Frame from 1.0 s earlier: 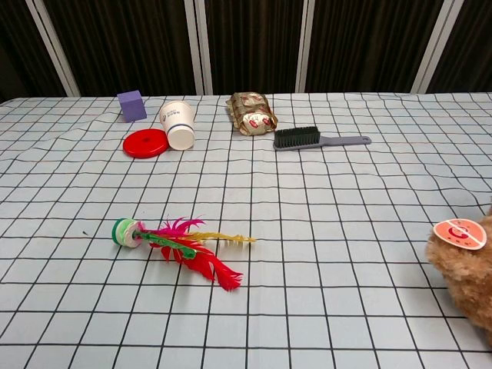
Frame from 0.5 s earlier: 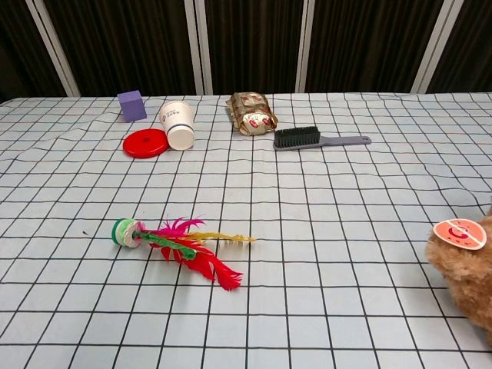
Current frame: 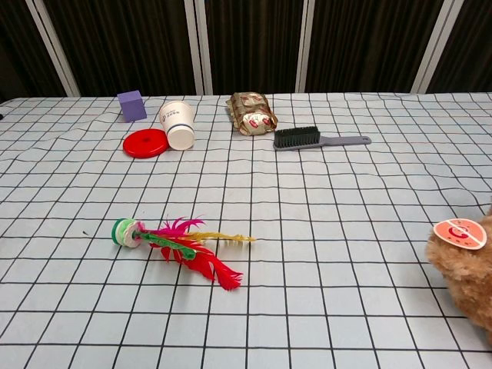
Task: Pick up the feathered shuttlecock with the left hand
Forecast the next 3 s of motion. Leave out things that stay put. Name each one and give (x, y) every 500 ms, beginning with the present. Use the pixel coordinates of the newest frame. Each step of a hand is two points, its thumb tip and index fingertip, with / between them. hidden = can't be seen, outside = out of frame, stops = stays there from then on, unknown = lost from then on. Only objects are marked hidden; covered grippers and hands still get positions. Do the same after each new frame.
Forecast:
colorful feathered shuttlecock: (177, 245) (177, 245) (177, 245) (177, 245) (176, 241) (141, 205) (107, 187)
left robot hand: outside (91, 242)/(113, 206) (157, 256)/(168, 232) (193, 254)/(194, 246) (187, 238)/(186, 232) (130, 193)/(127, 187) (62, 167)/(61, 161)

